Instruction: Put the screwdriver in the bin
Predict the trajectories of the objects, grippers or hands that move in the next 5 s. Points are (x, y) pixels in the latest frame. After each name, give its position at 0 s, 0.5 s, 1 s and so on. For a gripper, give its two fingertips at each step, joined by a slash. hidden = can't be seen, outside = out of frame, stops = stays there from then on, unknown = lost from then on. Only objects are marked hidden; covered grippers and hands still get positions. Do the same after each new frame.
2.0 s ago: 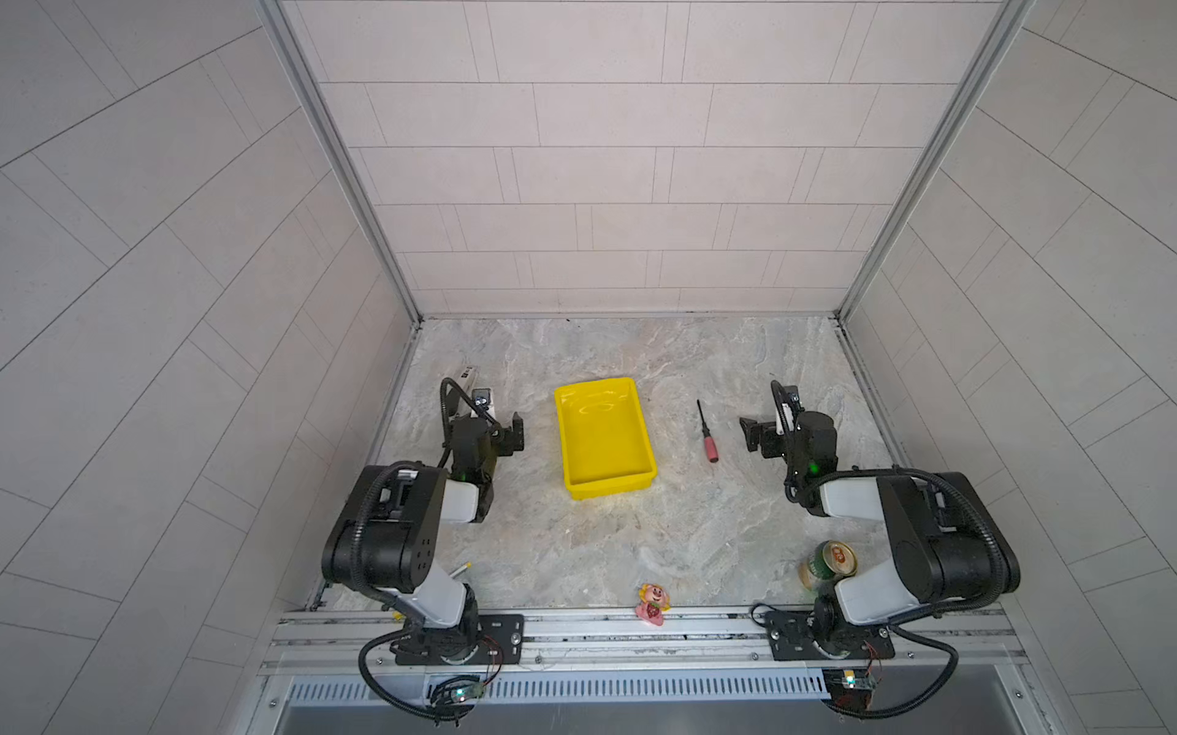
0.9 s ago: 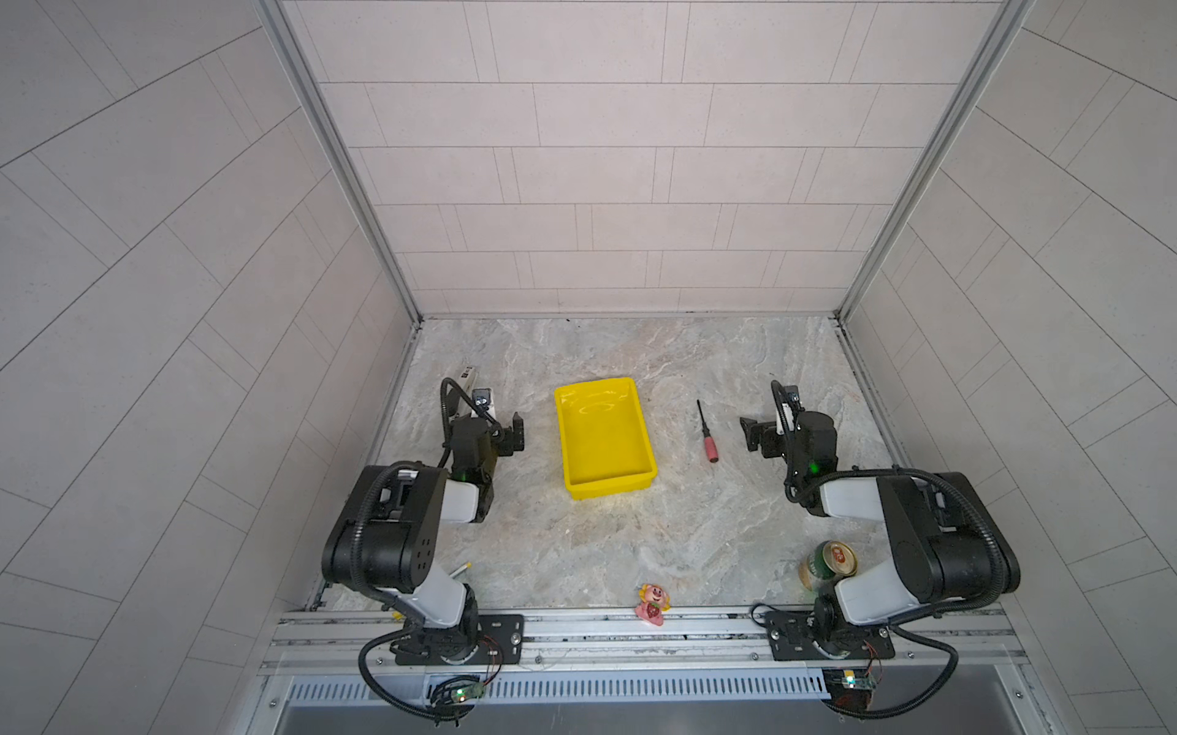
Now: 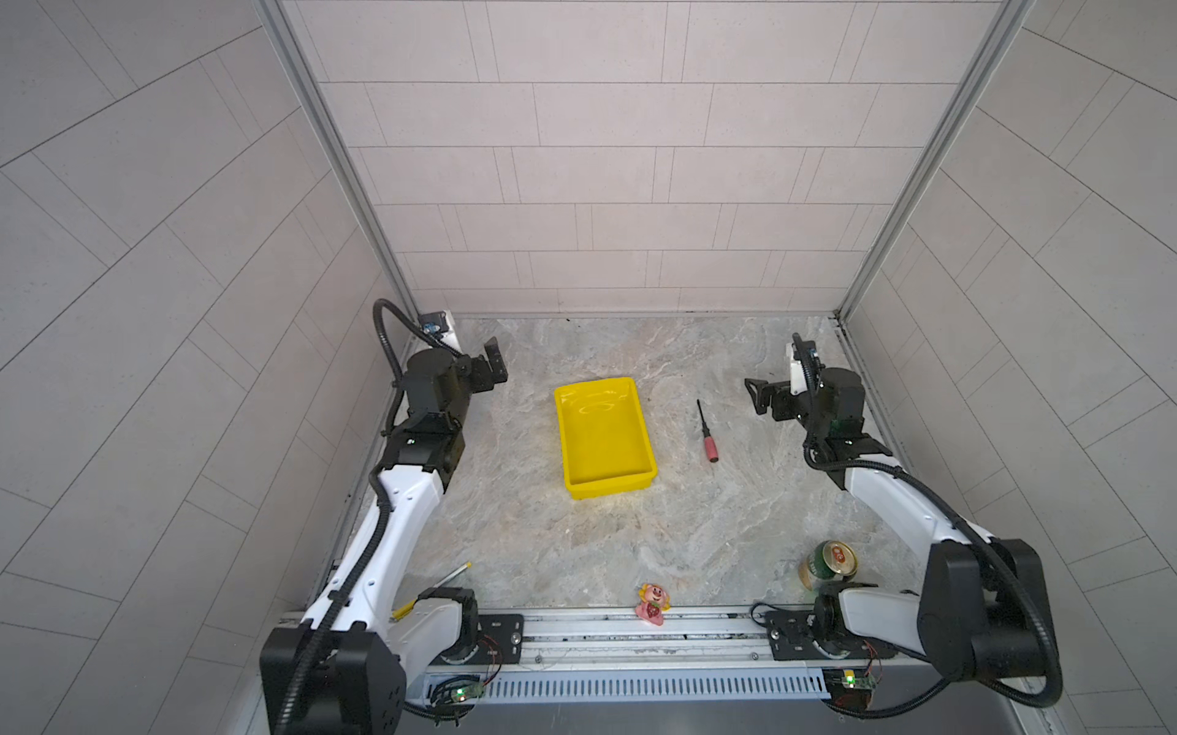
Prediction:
red-handled screwdriver: (708, 434) (708, 434) (708, 434) (708, 434) (708, 434) (707, 434) (709, 416) (657, 403) (607, 417) (605, 428) (605, 430)
left gripper: (493, 340)/(504, 377) (532, 340)/(537, 371) (548, 343)/(549, 372) (547, 348)/(549, 378) (546, 354)/(548, 383) (545, 355)/(547, 386) (543, 355)/(545, 386) (536, 352)/(537, 383) (504, 345)/(511, 379) (495, 344)/(502, 375) (495, 344)/(502, 376)
right gripper: (747, 380)/(758, 412) (741, 395)/(756, 421) (731, 410)/(748, 428) (716, 426)/(736, 435) (702, 442)/(723, 442) (702, 445)/(718, 441) (707, 431)/(722, 426) (660, 427)/(674, 418) (609, 439)/(622, 430) stops

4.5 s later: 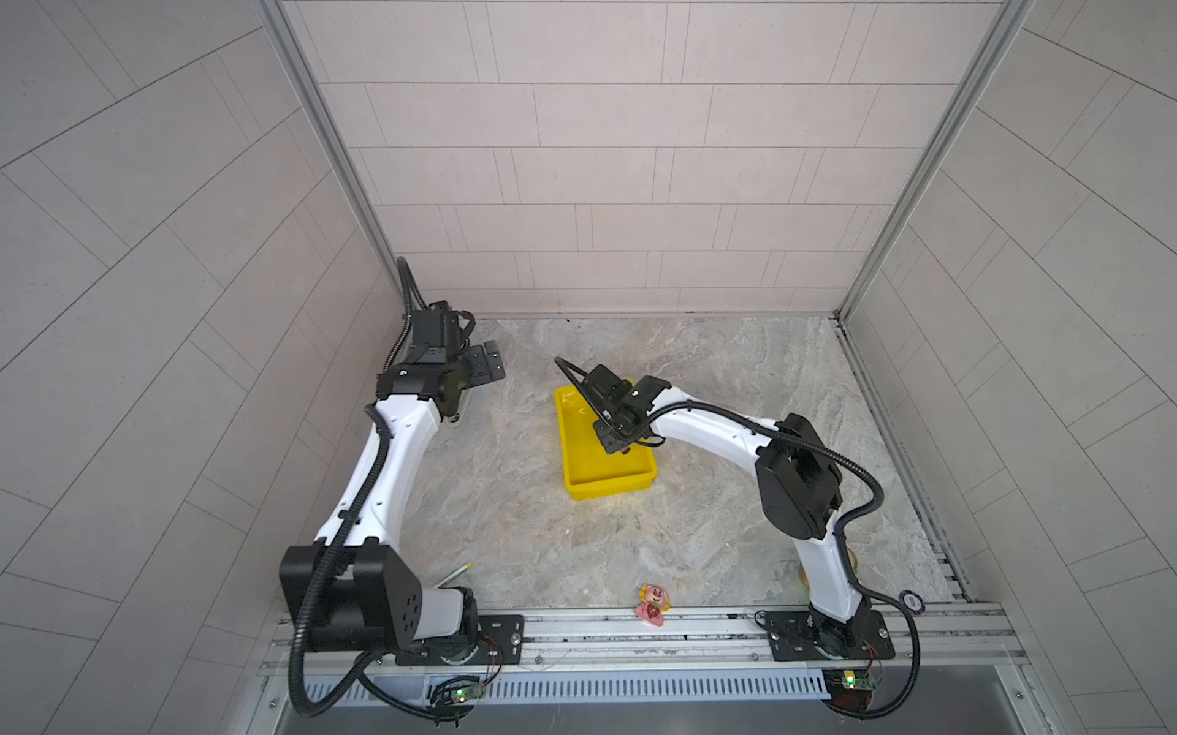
left gripper: (495, 344)/(502, 375) (495, 344)/(502, 376) (495, 344)/(502, 376) (495, 345)/(503, 378) (496, 351)/(505, 384) (495, 363)/(504, 396) (495, 377)/(502, 410) (490, 390)/(497, 423) (495, 409)/(502, 441) (506, 409)/(511, 442) (514, 413)/(517, 444)
right gripper: (609, 447)/(622, 437) (607, 447)/(622, 437) (606, 448)/(623, 436) (611, 431)/(628, 426) (645, 386)/(657, 412) (691, 386)/(701, 412) (730, 386)/(737, 416) (752, 389)/(756, 420) (748, 398)/(753, 429) (750, 414)/(754, 443) (750, 422)/(754, 450)

